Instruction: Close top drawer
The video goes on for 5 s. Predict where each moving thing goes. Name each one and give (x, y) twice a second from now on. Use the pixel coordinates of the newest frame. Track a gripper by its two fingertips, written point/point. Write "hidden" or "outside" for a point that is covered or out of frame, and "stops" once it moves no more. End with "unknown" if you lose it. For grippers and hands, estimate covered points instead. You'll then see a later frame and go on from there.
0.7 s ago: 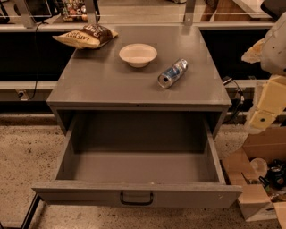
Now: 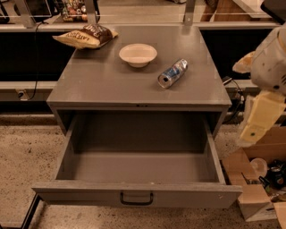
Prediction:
grey drawer with black handle: (139, 159) (139, 159) (139, 159) (139, 159) (139, 159) (139, 159) (139, 159) (139, 159) (139, 157) (139, 151) (139, 140)
white gripper with yellow fingers: (233, 69)/(239, 144) (212, 104)/(214, 181) (190, 140)/(188, 218) (186, 155)/(184, 217) (183, 171)/(180, 216) (181, 185)/(178, 214) (182, 196)/(180, 210) (182, 203)/(181, 207) (181, 200)/(180, 203) (179, 191)/(179, 195) (180, 176)/(179, 180)

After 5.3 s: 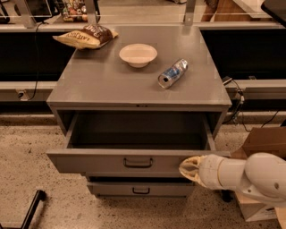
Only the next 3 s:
grey drawer with black handle: (139, 133) (140, 125) (140, 125) (140, 120) (140, 118) (140, 116) (140, 114)
white gripper with yellow fingers: (180, 166)/(180, 170) (175, 162)/(174, 165) (173, 157)/(172, 161) (175, 152)/(174, 155) (176, 148)/(175, 151) (176, 145)/(176, 148) (177, 142)/(177, 145)

